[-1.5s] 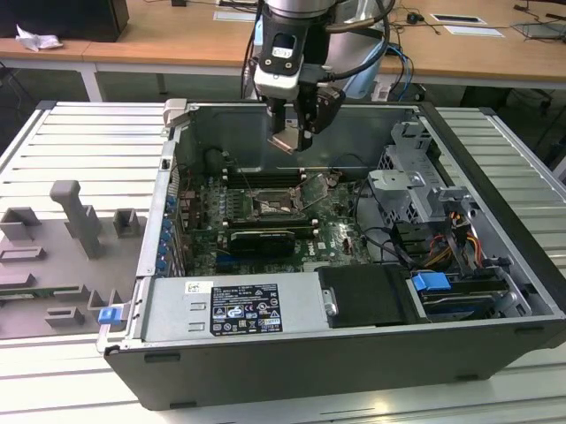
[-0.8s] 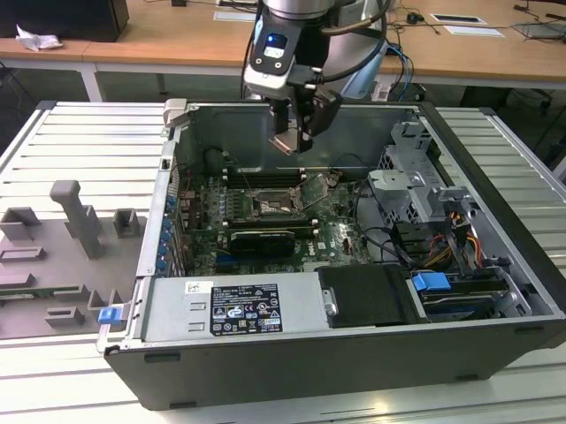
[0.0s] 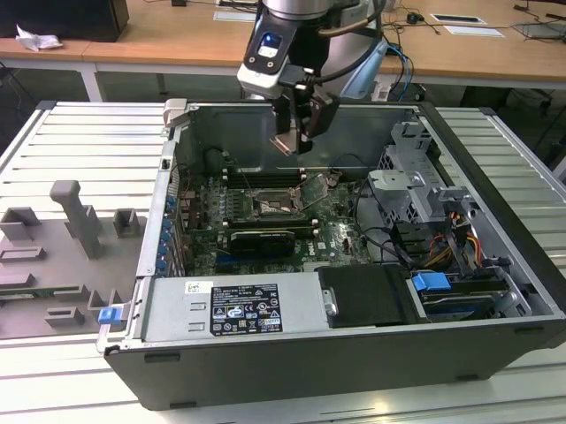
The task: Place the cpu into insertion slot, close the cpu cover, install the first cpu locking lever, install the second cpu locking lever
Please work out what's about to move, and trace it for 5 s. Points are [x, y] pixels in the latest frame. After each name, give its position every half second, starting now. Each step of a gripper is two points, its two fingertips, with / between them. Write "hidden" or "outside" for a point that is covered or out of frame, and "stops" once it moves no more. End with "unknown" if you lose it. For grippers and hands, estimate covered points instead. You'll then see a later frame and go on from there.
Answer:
square silver CPU: [291, 141] [292, 142] [292, 143] [293, 144] [293, 145] [294, 146] [294, 147] [294, 149] [294, 151] stops
gripper: [302, 157]/[284, 140] [301, 158]/[285, 140] [301, 159]/[287, 141] [300, 160]/[288, 141] [300, 161]/[289, 142] [299, 163]/[291, 144] [298, 165]/[291, 145] [298, 165]/[292, 146] [297, 167]/[293, 147] [296, 169]/[292, 149] [296, 172]/[292, 152]

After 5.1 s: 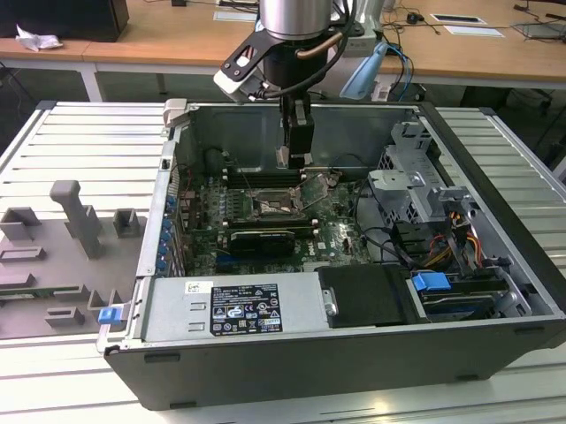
square silver CPU: [294, 155] [294, 158] [293, 160] [293, 162] [292, 164] [292, 166] [291, 168] [291, 170] [291, 172] stops
gripper: [296, 172]/[292, 153] [295, 175]/[291, 155] [295, 177]/[291, 157] [294, 179]/[290, 159] [294, 181]/[290, 161] [294, 181]/[290, 162] [293, 183]/[290, 164] [293, 186]/[289, 166] [293, 187]/[289, 168] stops

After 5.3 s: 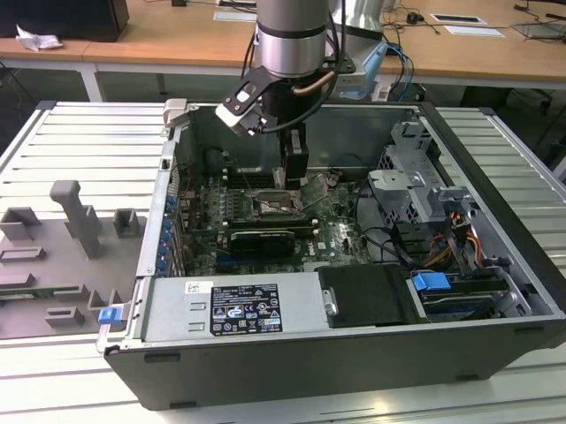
square silver CPU: [290, 178] [289, 181] [286, 185] [283, 189] [279, 191] [278, 193] [277, 196] [277, 198] stops
gripper: [292, 193]/[289, 173] [292, 195]/[288, 176] [289, 201]/[286, 181] [285, 205]/[282, 185] [281, 206]/[278, 187] [279, 207]/[276, 189] [278, 211]/[276, 192] [278, 212]/[275, 194] stops

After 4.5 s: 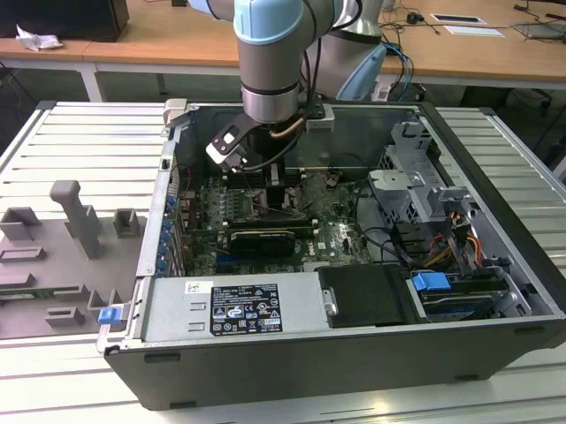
gripper: [275, 214]/[274, 196] [275, 215]/[274, 197] [275, 216]/[274, 198] [275, 216]/[274, 198] [275, 217]/[273, 196] [275, 216]/[274, 195] [276, 211]/[274, 190] [276, 207]/[274, 186] [276, 201]/[275, 191] [275, 195]/[275, 195] [275, 195]/[275, 194]

